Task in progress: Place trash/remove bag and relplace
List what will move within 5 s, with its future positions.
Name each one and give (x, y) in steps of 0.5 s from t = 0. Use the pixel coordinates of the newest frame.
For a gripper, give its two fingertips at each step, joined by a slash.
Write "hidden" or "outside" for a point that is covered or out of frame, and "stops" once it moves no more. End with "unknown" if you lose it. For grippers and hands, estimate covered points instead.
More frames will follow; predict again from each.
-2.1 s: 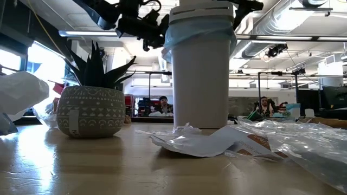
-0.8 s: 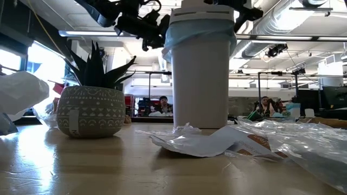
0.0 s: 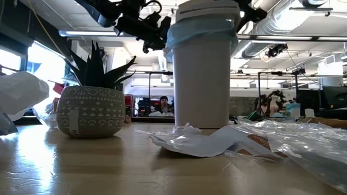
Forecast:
robot's left gripper: (174, 47)/(179, 43) (174, 46)/(179, 43) (169, 35)/(173, 31) (172, 16)/(175, 12) (170, 25)/(174, 23) (168, 34)/(172, 32) (167, 34)/(171, 32) (168, 35)/(172, 33) (164, 32)/(168, 31) (165, 32)/(168, 29) (166, 38)/(170, 36)
robot's right gripper: (222, 27)/(235, 33) (221, 33)/(234, 38) (221, 35)/(234, 40) (219, 40)/(232, 44) (219, 40)/(232, 44) (220, 41)/(233, 43) (220, 40)/(233, 42) (227, 31)/(240, 34) (229, 8)/(242, 15) outside (217, 8)/(217, 8)

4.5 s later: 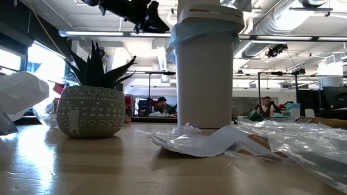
white bin lid: (210, 11) (211, 12) (212, 12) (212, 12) (212, 12) (212, 12) (212, 12) (208, 13) (202, 15) stops
robot's left gripper: (165, 32)/(168, 29) (166, 38)/(170, 36) (167, 39)/(171, 37) (166, 42)/(170, 40) (166, 43)/(170, 42) (165, 44)/(169, 43) (168, 40)/(172, 38) (170, 45)/(173, 43) (169, 49)/(172, 48) (166, 30)/(170, 28) (156, 47)/(156, 42)
robot's right gripper: outside (217, 8)/(217, 8) (185, 14)/(185, 14) outside (238, 1)/(238, 1) (283, 28)/(283, 28) (253, 31)/(253, 31) (240, 26)/(240, 26) (238, 31)/(238, 31) (243, 16)/(243, 16) (264, 10)/(264, 10)

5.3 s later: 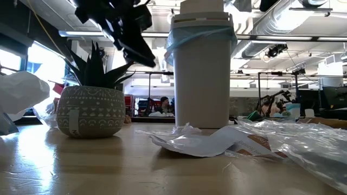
white trash bin with blue liner: (202, 73) (202, 73) (202, 73) (202, 73) (202, 73) (202, 73) (204, 73) (211, 73) stops
white bin lid: (202, 15) (202, 15) (202, 15) (202, 15) (202, 15) (202, 15) (204, 15) (211, 14) stops
small crumpled plastic scrap: (183, 129) (183, 129) (183, 129) (176, 128) (163, 126) (161, 126) (159, 126) (154, 121) (152, 101) hidden hidden
robot's left gripper: (155, 66)/(155, 60) (163, 84)/(164, 77) (156, 92)/(159, 86) (137, 93)/(139, 90) (136, 91)/(138, 87) (148, 95)/(149, 91) (152, 121)/(153, 122) (149, 127)/(149, 127) (147, 74)/(147, 74) outside (194, 17)/(195, 16)
robot's right gripper: (262, 12)/(262, 12) (246, 31)/(246, 31) (223, 81)/(223, 81) (197, 135)/(197, 135) (171, 85)/(171, 85) (175, 43)/(175, 43) (175, 38)/(176, 38) (176, 36)/(177, 36) (179, 30)/(179, 30) (187, 14)/(187, 14) outside

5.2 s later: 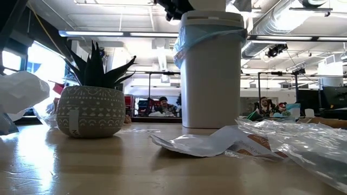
white trash bin with blue liner: (211, 73) (211, 73) (209, 73) (207, 74) (204, 74) (202, 75) (193, 70) (189, 65) (193, 65) stops
white bin lid: (211, 14) (211, 14) (208, 15) (204, 16) (199, 17) (202, 18) (194, 10) (188, 2) stops
robot's left gripper: (194, 20)/(197, 18) (175, 18)/(177, 14) (159, 53)/(161, 50) (167, 69)/(170, 65) (173, 77)/(177, 73) (172, 74)/(176, 70) (162, 67)/(165, 63) (148, 66)/(151, 63) (142, 68)/(143, 66) (135, 54)/(136, 51) (124, 3)/outside
robot's right gripper: outside (257, 41)/(257, 41) (290, 88)/(290, 88) (271, 81)/(271, 81) (242, 78)/(242, 78) (230, 80)/(230, 80) (221, 69)/(221, 69) (216, 53)/(216, 53) (227, 46)/(227, 46) (240, 36)/(240, 36) outside

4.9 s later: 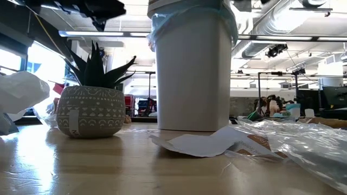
clear plastic wrapper: (287, 129) (287, 129) (287, 129) (287, 129) (288, 130) (286, 129) (265, 81) hidden hidden hidden hidden
white and brown paper wrapper: (220, 142) (220, 142) (220, 142) (220, 142) (220, 142) (220, 142) (220, 142) (220, 142) (219, 143) (215, 144) (207, 145)
robot's left gripper: (126, 10)/(124, 6) outside (111, 7)/outside (112, 16)/(106, 8) (113, 20)/(107, 12) (114, 22)/(108, 13) (113, 21)/(107, 12) (110, 16)/(103, 7) (108, 17)/(101, 7) stops
robot's right gripper: outside outside (267, 4)/(265, 13) (296, 79)/(294, 91) (293, 126)/(294, 127) (291, 132)/(291, 132) (265, 67)/(265, 67) outside outside/(257, 5) (276, 104)/(276, 109) (278, 149)/(278, 146)

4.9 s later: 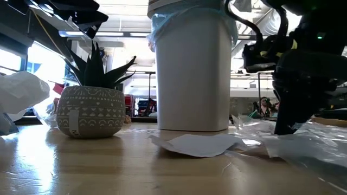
clear plastic bag: (286, 138) (275, 126) (248, 34) hidden hidden hidden hidden hidden hidden hidden hidden
white and brown paper wrapper: (211, 145) (199, 141) stops
robot's left gripper: (107, 17)/(100, 7) (107, 17)/(100, 7) (108, 17)/(100, 7) (109, 18)/(102, 9) (110, 16)/(103, 6) (109, 15)/(102, 5) (108, 13)/(100, 3) (106, 11)/(98, 0) (111, 18)/(103, 8) (115, 32)/(108, 22) (111, 33)/(104, 22)
robot's right gripper: (278, 151)/(279, 147) (276, 123)/(276, 123) (250, 39)/(250, 39) outside outside outside outside outside outside/(226, 2) outside/(172, 30) (148, 129)/(158, 129)

